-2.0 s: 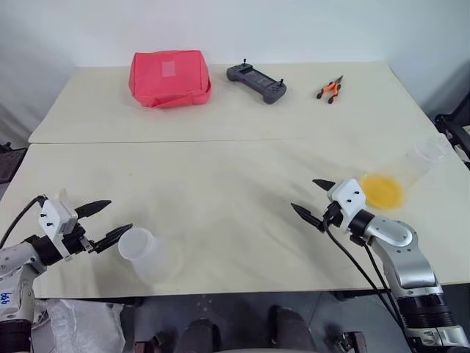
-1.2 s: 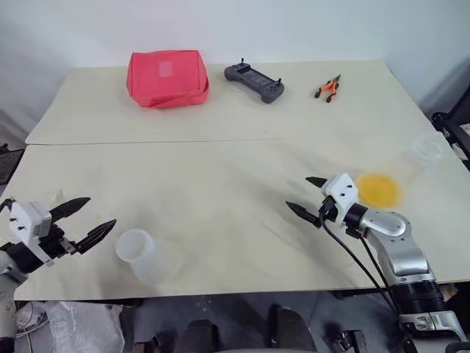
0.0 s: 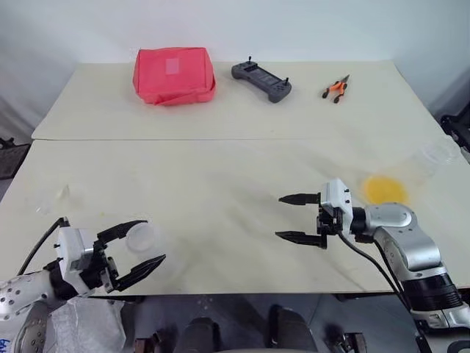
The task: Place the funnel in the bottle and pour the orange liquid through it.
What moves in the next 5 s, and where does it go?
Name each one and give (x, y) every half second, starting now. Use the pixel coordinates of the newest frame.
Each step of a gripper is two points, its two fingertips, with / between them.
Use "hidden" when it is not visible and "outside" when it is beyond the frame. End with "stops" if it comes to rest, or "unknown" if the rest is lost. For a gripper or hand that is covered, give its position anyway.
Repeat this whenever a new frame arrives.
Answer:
small translucent conical bottle: (153, 252) (155, 235) (214, 197) (252, 189) (258, 186) stops
left gripper: (148, 221)/(166, 255) (152, 215)/(169, 235) (216, 172)/(228, 194) (258, 170)/(266, 191) (257, 168)/(266, 196) (180, 169)/(199, 191) (89, 190)/(122, 200) (26, 191)/(66, 190) (17, 197)/(55, 189) (37, 200)/(75, 195) (28, 211)/(65, 206)
right gripper: (278, 199)/(275, 233) (283, 198)/(277, 231) (300, 185)/(287, 215) (309, 185)/(293, 215) (311, 184)/(295, 213) (304, 189)/(289, 221) (288, 191)/(278, 228) (271, 195)/(265, 236) (273, 195)/(265, 235) (274, 191)/(266, 230) (275, 189)/(267, 227)

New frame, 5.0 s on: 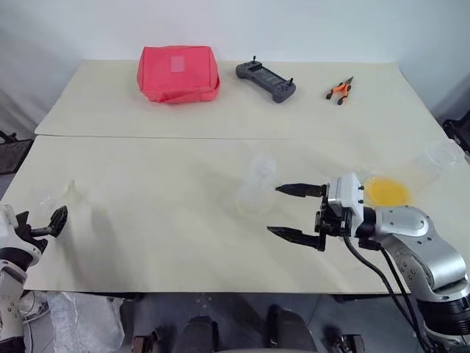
clear plastic funnel: (58, 195) (57, 192) (72, 189) (73, 176) (147, 135) (197, 128) (235, 139) (250, 147) (256, 153) (263, 159) (264, 160)
left gripper: (28, 211)/(65, 206) (46, 188)/(76, 185) (69, 185)/(72, 188) (68, 173)/(71, 174) (154, 129)/(156, 133) (197, 134)/(198, 138) (231, 145)/(231, 150) (243, 141)/(241, 154) (249, 126)/(243, 154) (255, 111)/(246, 154) (203, 151)/(207, 182)
right gripper: (275, 189)/(267, 227) (272, 187)/(264, 226) (278, 186)/(269, 224) (282, 175)/(273, 215) (286, 159)/(272, 197) (299, 160)/(281, 195) (314, 161)/(292, 194) (322, 162)/(298, 193) (331, 163)/(305, 194) (340, 165)/(311, 194) (371, 174)/(331, 194)

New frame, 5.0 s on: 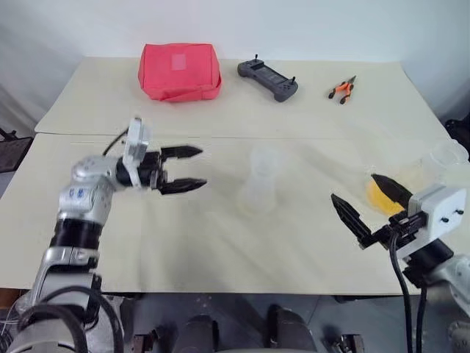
small translucent conical bottle: (258, 186) (255, 186) (255, 186) (254, 186) (251, 185) (250, 185) stops
clear plastic funnel: (264, 160) (262, 161) (261, 161) (260, 161) (256, 160) (255, 159) stops
large clear conical flask: (416, 178) (411, 177) (411, 177) (410, 176) (388, 151) (340, 130) (322, 111) (311, 99) (301, 97) (297, 92) (294, 90)
orange liquid: (389, 194) (386, 193) (386, 193) (385, 193) (368, 172) hidden (318, 115) (315, 107) (306, 108) (299, 103) (290, 104)
left gripper: (203, 151)/(207, 182) (207, 172)/(213, 199) (213, 179)/(219, 207) (211, 179)/(219, 207) (210, 171)/(216, 201) (210, 169)/(215, 200) (213, 168)/(217, 199) (214, 166)/(219, 198) stops
right gripper: (371, 174)/(331, 194) (437, 206)/(385, 205) (460, 173)/(410, 171) (452, 147)/(414, 146) (425, 117)/(385, 119) (338, 96)/(311, 122) (295, 89)/(282, 127) (272, 96)/(272, 134) (258, 104)/(263, 138) (254, 108)/(260, 137) (249, 112)/(258, 138)

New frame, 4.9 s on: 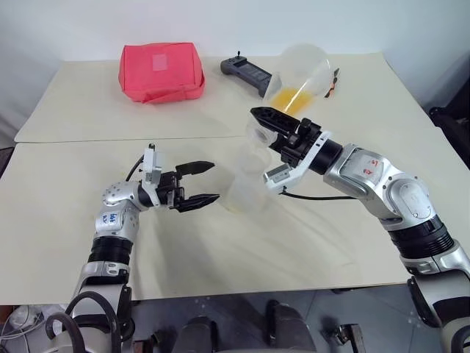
large clear conical flask: (295, 89) (292, 92) (290, 92) (291, 83) (288, 88) (287, 84) (288, 82) (297, 83) (338, 99) (361, 149) (361, 151)
orange liquid: (291, 102) (286, 108) (283, 108) (282, 107) (245, 200) stops
left gripper: (215, 164)/(220, 196) (215, 164)/(220, 195) (215, 163)/(220, 195) (217, 163)/(221, 193) (217, 161)/(222, 192) (216, 162)/(221, 193) (216, 162)/(222, 193) (216, 162)/(223, 191) (214, 153)/(223, 180) (206, 152)/(219, 174) (205, 156)/(217, 176)
right gripper: (250, 110)/(258, 137) (249, 117)/(258, 140) (248, 119)/(258, 140) (249, 115)/(258, 135) (247, 120)/(258, 138) (246, 120)/(258, 138) (246, 120)/(258, 138) (265, 108)/(268, 127) (357, 70)/(319, 88) (393, 118)/(359, 121) (404, 99)/(358, 109)

